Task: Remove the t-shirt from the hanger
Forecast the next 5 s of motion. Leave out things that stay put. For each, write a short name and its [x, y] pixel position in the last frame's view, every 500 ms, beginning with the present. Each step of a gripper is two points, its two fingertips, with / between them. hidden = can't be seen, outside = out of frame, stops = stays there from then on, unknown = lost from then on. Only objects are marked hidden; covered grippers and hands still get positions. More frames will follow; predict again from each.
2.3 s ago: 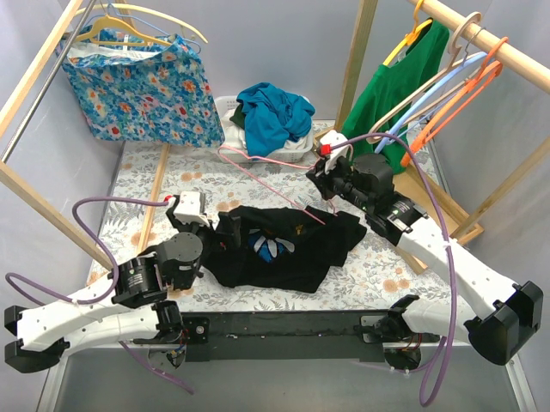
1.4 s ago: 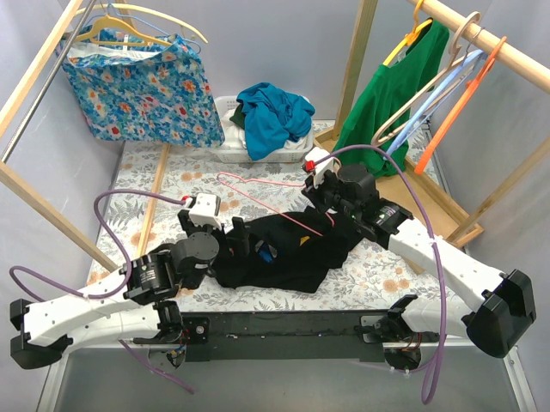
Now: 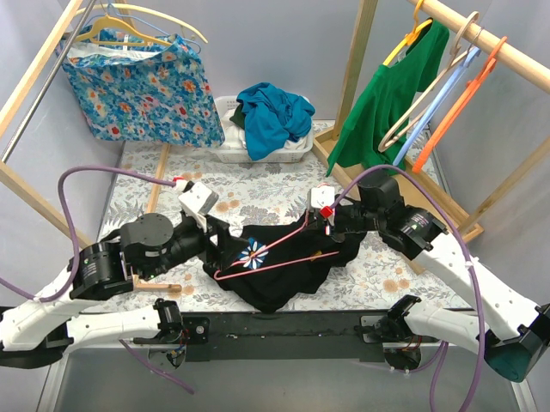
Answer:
pink wire hanger: [282, 249] [284, 243] [286, 239] [288, 235] [287, 237] [286, 239] [281, 229] [265, 204] [265, 170] [286, 154] [309, 143]
robot's left gripper: [231, 225]/[250, 241] [245, 240]/[262, 257] [248, 242]/[257, 250] [235, 237]/[251, 253] [236, 249]/[247, 263] [242, 266]/[243, 268] [233, 254]/[234, 256] [207, 237]/[209, 239] [216, 210]/[218, 211] [279, 178]/[281, 180] [284, 169]/[286, 171]
robot's right gripper: [301, 228]/[301, 228] [303, 219]/[303, 219] [303, 215]/[303, 215] [303, 220]/[303, 220] [302, 225]/[302, 225] [301, 223]/[301, 223] [301, 224]/[304, 206] [313, 218]/[324, 205] [322, 257]/[332, 251] [313, 254]/[322, 248] [312, 252]/[320, 245]

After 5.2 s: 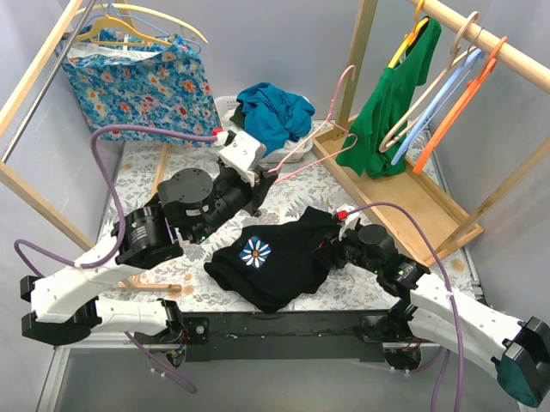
pink wire hanger: [318, 139] [303, 124] [342, 117] [390, 96] [408, 84] [418, 77] [422, 76] [419, 82] [421, 85] [418, 83] [416, 82]
black t-shirt with daisy: [280, 260] [280, 260] [280, 260] [280, 260] [280, 260] [280, 260] [280, 260] [278, 259] [277, 256] [275, 246] [270, 214]
robot's left gripper: [275, 171]/[277, 172] [237, 167]/[239, 169] [288, 160]/[290, 162] [346, 136]/[348, 137] [364, 82]/[366, 84] [382, 110]/[384, 111] [363, 116]/[383, 129] [289, 134]/[323, 155] [240, 211]/[273, 219] [227, 235]/[259, 235] [223, 227]/[254, 227]
robot's right gripper: [312, 251]/[320, 245] [311, 252]/[319, 246] [310, 252]/[319, 246] [309, 253]/[317, 247] [307, 253]/[315, 247] [307, 254]/[315, 248] [304, 257]/[318, 247] [300, 245]/[321, 232] [289, 242]/[309, 229] [288, 227]/[289, 226] [286, 216]/[288, 215]

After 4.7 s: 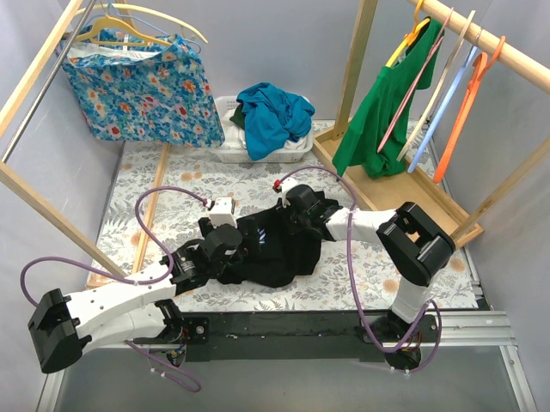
black t-shirt with daisy: [274, 242] [269, 202] [260, 135] [258, 89] [255, 101] [256, 115] [257, 114] stops
robot's left gripper: [227, 233]/[258, 233] [220, 229]/[252, 229] [214, 232]/[246, 230] [213, 235]/[245, 232] [219, 236]/[251, 235] [222, 234]/[253, 233] [220, 233]/[251, 231] [219, 234]/[250, 232] [222, 234]/[253, 234] [225, 228]/[257, 228] [241, 172]/[277, 179]
robot's right gripper: [285, 224]/[286, 223] [284, 199]/[286, 198] [265, 103]/[267, 102] [265, 47]/[267, 46] [263, 77]/[265, 76] [261, 109]/[263, 108] [267, 118]/[281, 114] [256, 94]/[264, 91] [255, 110]/[264, 107] [256, 105]/[269, 102] [263, 147]/[278, 140]

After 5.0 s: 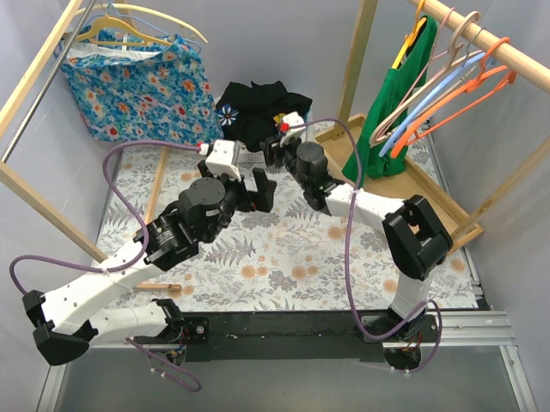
green t-shirt: [391, 107] [389, 109] [388, 109] [388, 109] [388, 109] [388, 109] [388, 109] [393, 103] [396, 102] [385, 107] [370, 115]
yellow plastic hanger: [409, 50] [408, 50] [407, 50] [407, 50] [407, 50] [407, 50] [407, 50] [407, 51] [410, 49] [396, 52] [376, 56]
robot's left gripper: [239, 176]/[275, 182] [290, 136]/[325, 149] [328, 112]/[358, 126] [345, 96]/[374, 116] [369, 92]/[389, 106] [375, 86]/[383, 91] [372, 88]/[383, 95] [371, 93]/[375, 96] [375, 84]/[380, 86] [375, 86]/[380, 89] [338, 91]/[343, 94]
robot's right gripper: [263, 142]/[278, 136] [291, 194]/[305, 188] [311, 228]/[322, 223] [312, 234]/[322, 230] [312, 239]/[322, 235] stops

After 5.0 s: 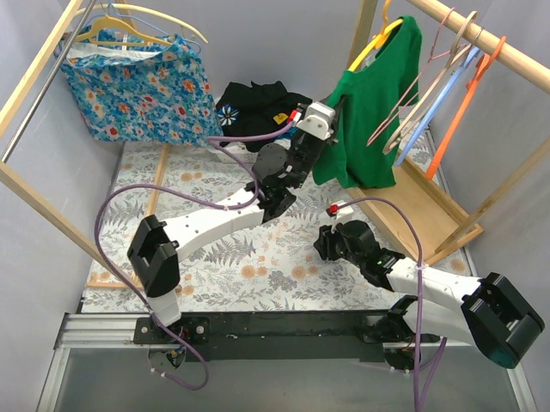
green t-shirt: [370, 115] [307, 146] [270, 165] [250, 186] [262, 228] [258, 238] [261, 238] [264, 239] [266, 239] stops
yellow plastic hanger: [375, 57] [299, 88] [265, 110] [261, 139] [282, 199] [282, 226] [286, 226] [290, 226] [293, 224] [296, 217] [297, 213]
robot's left gripper: [337, 91]/[343, 94] [265, 133]/[271, 135] [225, 126]/[231, 127] [225, 175]/[230, 179] [237, 219]/[241, 224] [240, 239]/[243, 244] [237, 243]/[239, 248] [213, 218]/[235, 240] [216, 221]/[234, 237] [208, 215]/[210, 216] [180, 206]/[183, 206]
robot's right gripper: [314, 243]/[323, 239] [307, 243]/[329, 232] [303, 218]/[326, 205] [308, 212]/[328, 193] [312, 218]/[327, 190] [295, 229]/[301, 204] [294, 216]/[294, 216] [299, 213]/[299, 213] [311, 209]/[311, 209] [315, 206]/[315, 206] [321, 205]/[321, 205]

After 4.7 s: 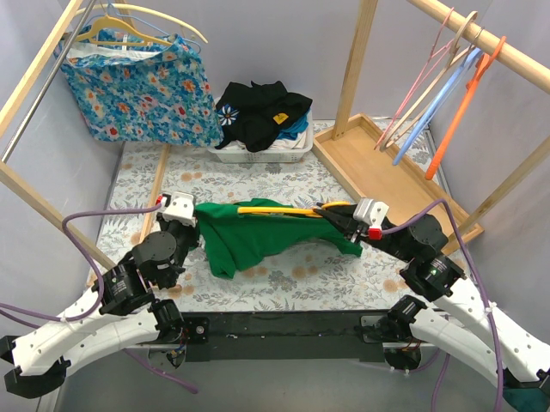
green t-shirt: [265, 234] [270, 236] [275, 238] [277, 240] [280, 242] stops
yellow plastic hanger: [297, 215] [297, 212] [297, 208] [291, 212] [284, 225] [283, 237] [286, 240] [287, 240] [273, 224] [259, 196] [274, 147]
robot's left gripper: [193, 207]/[195, 207] [186, 208]/[188, 209] [188, 211]/[213, 216] [175, 205]/[212, 212] [181, 200]/[216, 215] [215, 221]/[241, 247] [231, 234]/[242, 247] [240, 244]/[246, 253] [241, 244]/[243, 248] [215, 226]/[218, 229] [218, 192]/[222, 195]
robot's right gripper: [316, 204]/[316, 204] [326, 203]/[326, 203] [328, 197]/[328, 197] [314, 200]/[314, 200] [294, 215]/[294, 215] [290, 221]/[290, 221] [292, 226]/[292, 226] [293, 226]/[293, 226] [293, 223]/[294, 218] [297, 215]/[308, 196] [301, 221]/[313, 208]

